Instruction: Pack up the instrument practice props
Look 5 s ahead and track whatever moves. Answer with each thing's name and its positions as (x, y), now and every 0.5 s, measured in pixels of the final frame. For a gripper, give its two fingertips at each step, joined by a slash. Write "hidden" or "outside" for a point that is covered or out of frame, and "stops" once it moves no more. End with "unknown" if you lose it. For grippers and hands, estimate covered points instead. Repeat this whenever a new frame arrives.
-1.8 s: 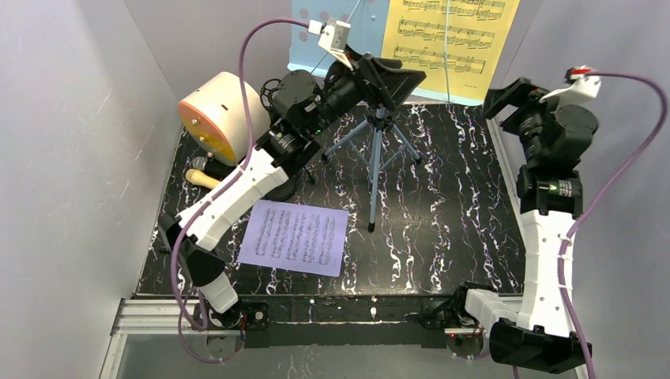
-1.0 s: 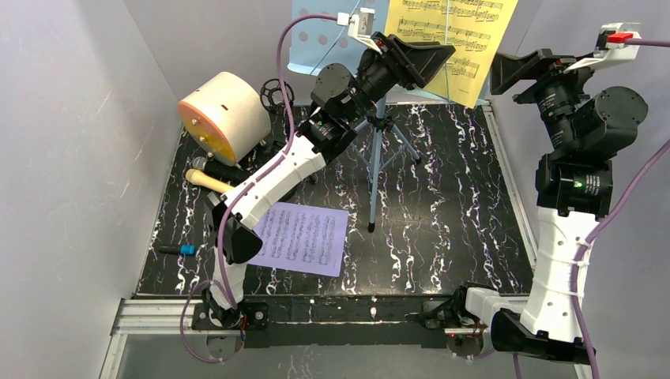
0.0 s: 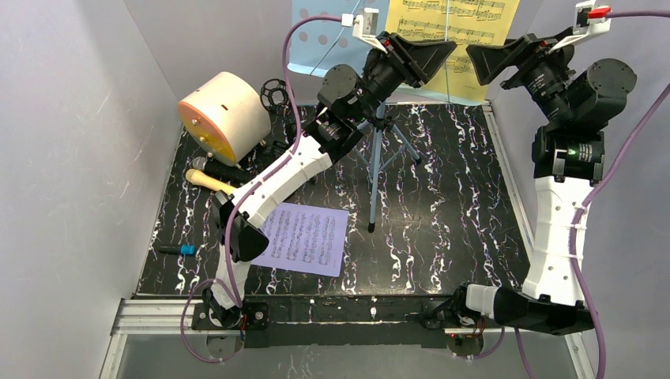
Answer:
yellow sheet music: (448, 44) (455, 43) (469, 42) (469, 44) (478, 46) (536, 52) (510, 87) (481, 124) (452, 159) (431, 179) (418, 183)
robot's left gripper: (449, 41)/(455, 41) (453, 42)/(454, 43) (448, 43)/(449, 43) (446, 43)/(448, 43) (446, 44)/(447, 44) (444, 43)/(446, 44) (437, 46)/(446, 47) (403, 62)/(432, 71) (365, 121)/(391, 149) (359, 169)/(378, 202) (383, 185)/(396, 221)
robot's right gripper: (471, 44)/(502, 40) (466, 42)/(493, 38) (482, 42)/(512, 40) (484, 47)/(504, 44) (506, 45)/(506, 45) (559, 66)/(559, 66) (564, 93)/(564, 93) (525, 122)/(525, 122) (469, 144)/(469, 144) (440, 158)/(440, 158) (435, 161)/(435, 161)

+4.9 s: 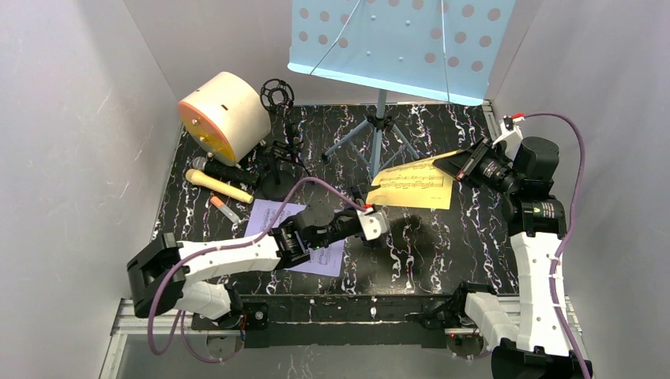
yellow sheet music: (418, 183) (417, 183) (412, 181) (384, 194) (326, 210) (280, 209) (239, 203) (249, 214) (275, 235) (278, 236) (284, 237)
robot's left gripper: (380, 187)/(394, 223) (392, 186)/(405, 213) (399, 187)/(401, 190) (377, 184)/(378, 185) (326, 187)/(327, 189) (260, 183)/(261, 184) (229, 179)/(231, 179) (267, 198)/(269, 198) (299, 223)/(301, 223) (304, 232)/(306, 232) (322, 236)/(323, 236)
robot's right gripper: (435, 161)/(435, 161) (434, 161)/(434, 161) (433, 164)/(433, 164) (426, 159)/(437, 167) (422, 161)/(438, 169) (419, 166)/(435, 175) (418, 167)/(434, 176) (417, 170)/(434, 177) (416, 174)/(433, 181) stops

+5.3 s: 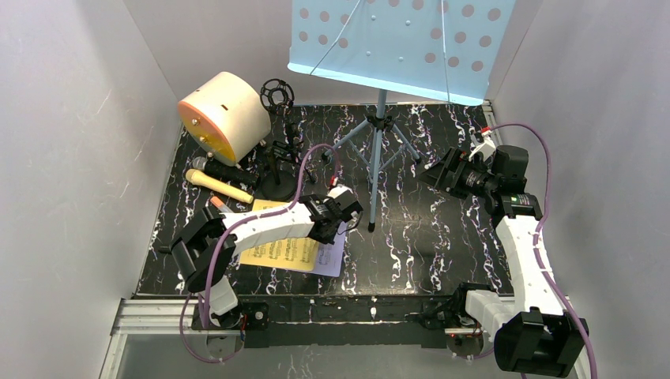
robot's left gripper: (318, 235)/(319, 236) (324, 240)/(325, 240) (324, 239)/(326, 240) (324, 236)/(328, 239) (325, 232)/(343, 241) (327, 234)/(346, 243) (326, 235)/(346, 244) (323, 230)/(343, 238) (339, 187)/(360, 191) (362, 173)/(381, 176) (374, 173)/(382, 175)
robot's right gripper: (416, 176)/(433, 183) (416, 176)/(433, 183) (416, 176)/(433, 183) (416, 176)/(433, 183) (415, 178)/(433, 185) (415, 178)/(432, 185) (415, 178)/(432, 185) (407, 180)/(421, 187) (395, 156)/(403, 161) (392, 123)/(395, 126) (386, 124)/(386, 125)

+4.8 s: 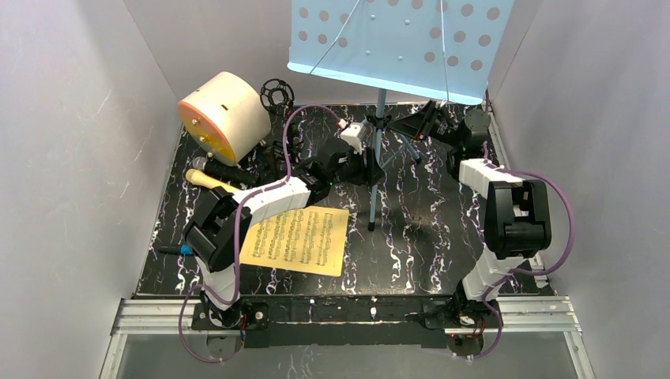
light blue tripod music stand: (396, 69) (395, 71) (401, 81) stops
robot's left gripper: (369, 170)/(383, 173) (380, 176)/(383, 177) (372, 181)/(382, 186) (354, 135)/(371, 142) (372, 115)/(384, 121) (390, 107)/(395, 113) stops
robot's right gripper: (388, 124)/(388, 125) (387, 125)/(387, 126) (392, 139)/(392, 139) (393, 140)/(394, 140) (393, 140)/(393, 140) (390, 140)/(391, 140) (390, 139)/(390, 138) (390, 139)/(391, 138) (389, 139)/(389, 138) (391, 141)/(392, 137) (385, 158)/(407, 140)

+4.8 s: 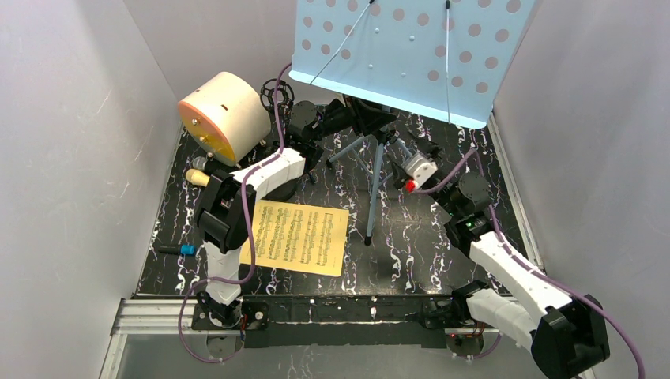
robot's right gripper: (387, 153)/(406, 132) (387, 160)/(404, 155) (395, 138)/(402, 144) (392, 134)/(395, 139) (392, 135)/(392, 136) (394, 136)/(394, 136) (393, 140)/(393, 140) (392, 143)/(393, 143) (385, 163)/(405, 147) (396, 151)/(415, 150) (394, 141)/(402, 145)

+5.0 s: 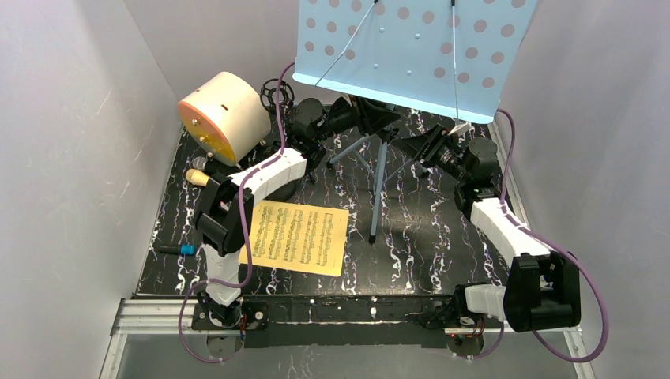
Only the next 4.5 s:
robot's right gripper: (394, 141)/(401, 144) (395, 137)/(396, 138) (394, 139)/(396, 138) (394, 140)/(395, 137) (393, 146)/(396, 137) (383, 158)/(404, 139) (397, 144)/(412, 146) (396, 132)/(402, 138) (394, 136)/(396, 137) (396, 138)/(397, 136)

